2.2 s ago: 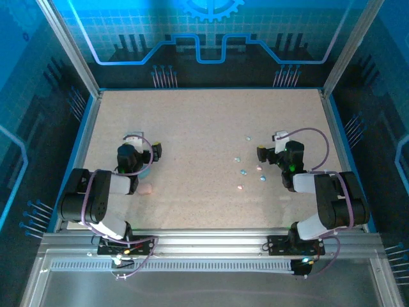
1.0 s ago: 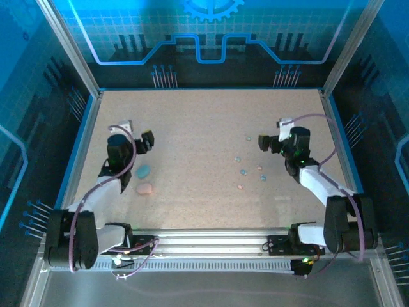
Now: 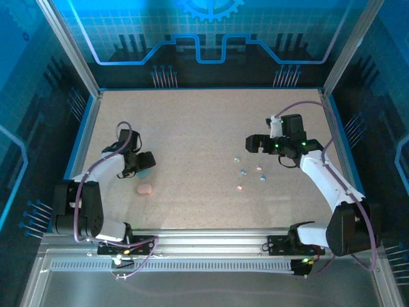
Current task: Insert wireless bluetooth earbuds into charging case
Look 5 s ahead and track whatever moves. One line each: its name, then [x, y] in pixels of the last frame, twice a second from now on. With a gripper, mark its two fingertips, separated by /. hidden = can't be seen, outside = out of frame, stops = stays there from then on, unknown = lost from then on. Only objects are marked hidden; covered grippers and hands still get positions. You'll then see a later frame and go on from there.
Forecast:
blue earbud charging case: [143, 171] [144, 172] [146, 173] [148, 173] [156, 172] [180, 165] [204, 158] [218, 154] [220, 154] [222, 149] [227, 137]
robot's left gripper: [130, 169]/[148, 163] [137, 168]/[153, 164] [138, 170]/[152, 168] [141, 173]/[154, 172] [147, 172]/[155, 172] [180, 162]/[187, 165] [210, 153]/[214, 160] [217, 151]/[219, 159] [217, 151]/[219, 159] [216, 151]/[219, 162] [207, 137]/[215, 153]
robot's right gripper: [249, 139]/[268, 143] [248, 143]/[267, 146] [247, 144]/[266, 148] [248, 145]/[266, 148] [248, 145]/[267, 149] [249, 143]/[268, 149] [250, 142]/[259, 149] [227, 146]/[233, 151] [219, 147]/[225, 152] [218, 151]/[221, 153] [233, 132]/[234, 135]

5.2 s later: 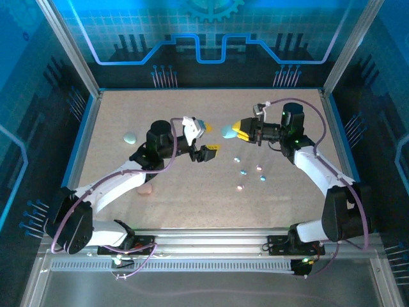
blue earbud charging case: [229, 132] [225, 128] [224, 129] [224, 131] [223, 134] [221, 134] [223, 126] [223, 121] [220, 123] stops
robot's left gripper: [211, 128]/[220, 144] [220, 124]/[228, 140] [222, 125]/[227, 137] [222, 129]/[226, 136] [220, 132]/[223, 140] [220, 130]/[224, 141] [215, 121]/[222, 136] [216, 117]/[224, 131] [219, 118]/[224, 129] [220, 119]/[224, 130] [220, 122]/[223, 129]
robot's right gripper: [234, 125]/[234, 129] [230, 122]/[230, 125] [229, 123]/[229, 126] [228, 125]/[229, 129] [229, 130]/[231, 135] [226, 131]/[227, 134] [229, 120]/[229, 124] [227, 119]/[226, 123] [225, 121]/[225, 125] stops

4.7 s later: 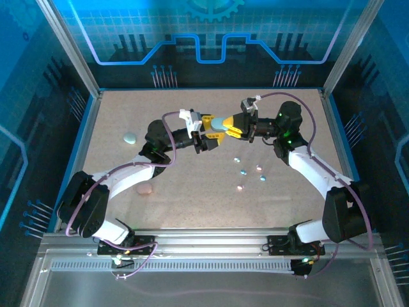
blue earbud charging case: [219, 124] [219, 125] [221, 127] [223, 129] [224, 130] [224, 132] [225, 134] [227, 137] stops
robot's left gripper: [220, 119]/[224, 131] [220, 123]/[223, 130] [221, 125]/[223, 133] [222, 128]/[225, 135] [224, 129]/[226, 136] [224, 131]/[227, 138] [227, 136]/[229, 143] [229, 139]/[230, 146] [229, 141]/[229, 148] [229, 141]/[229, 149] [229, 136]/[230, 151]
robot's right gripper: [224, 122]/[224, 125] [224, 122]/[224, 126] [226, 123]/[229, 129] [228, 132]/[238, 129] [228, 134]/[239, 127] [229, 132]/[240, 126] [229, 129]/[239, 121] [228, 134]/[231, 127] [228, 131]/[230, 127] stops

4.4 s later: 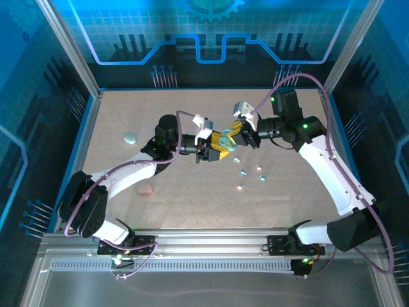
robot's right gripper: [228, 133]/[229, 130] [229, 131]/[230, 129] [229, 131]/[230, 129] [231, 127]/[232, 125] [230, 128]/[231, 126] [230, 128]/[231, 125] [230, 127]/[231, 125] [230, 128]/[231, 125] [230, 127]/[231, 125] [228, 129]/[235, 119] [267, 106]/[277, 107]

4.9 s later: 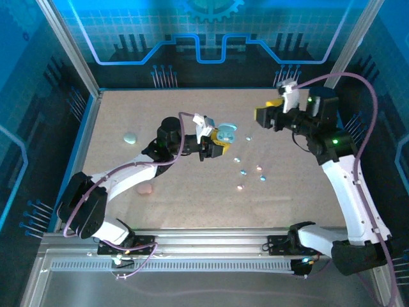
blue earbud: [263, 178] [263, 178] [263, 178] [263, 178] [263, 178] hidden hidden hidden [263, 178] [259, 177] [255, 175]
robot's right gripper: [257, 106]/[268, 103] [263, 153]/[271, 157] [256, 163]/[264, 165] [259, 168]/[267, 171] [257, 153]/[264, 156] [259, 166]/[266, 170] [255, 178]/[262, 182] [258, 175]/[266, 179] [259, 173]/[266, 177] [256, 169]/[262, 172] [252, 166]/[259, 169]

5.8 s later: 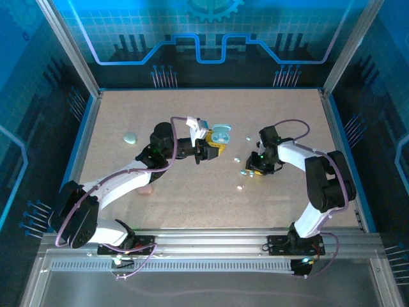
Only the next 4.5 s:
blue earbud charging case: [220, 134] [220, 135] [220, 135] [220, 135] [220, 135] [220, 135] [211, 129] [210, 129] [214, 132] [217, 135]
blue earbud: [251, 174] [249, 175] [247, 175] [247, 175] [247, 175] [247, 175] [240, 155] [234, 144] [230, 138] [222, 137]
robot's left gripper: [222, 136]/[225, 144] [222, 137]/[225, 144] [222, 137]/[225, 144] [222, 137]/[225, 144] [222, 137]/[225, 144] [222, 136]/[225, 143] [212, 132]/[216, 138] [211, 131]/[215, 137] [215, 136]/[219, 142] [219, 137]/[223, 144]
robot's right gripper: [249, 167]/[255, 170] [245, 169]/[251, 171] [246, 166]/[251, 167] [245, 169]/[251, 170] [245, 170]/[250, 171] [245, 169]/[249, 170] [240, 147]/[242, 150] [233, 136]/[234, 138] [229, 130]/[230, 133] [221, 127]/[222, 130]

